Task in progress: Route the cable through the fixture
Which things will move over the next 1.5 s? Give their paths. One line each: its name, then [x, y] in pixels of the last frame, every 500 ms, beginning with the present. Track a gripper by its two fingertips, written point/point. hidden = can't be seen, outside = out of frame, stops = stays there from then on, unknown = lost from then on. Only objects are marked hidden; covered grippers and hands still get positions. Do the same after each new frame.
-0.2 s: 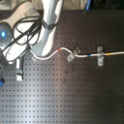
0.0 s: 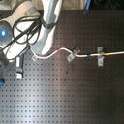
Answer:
robot's right gripper: [31, 48]/[31, 47] [31, 46]/[32, 46] [31, 45]/[32, 45] [33, 41]/[34, 40]

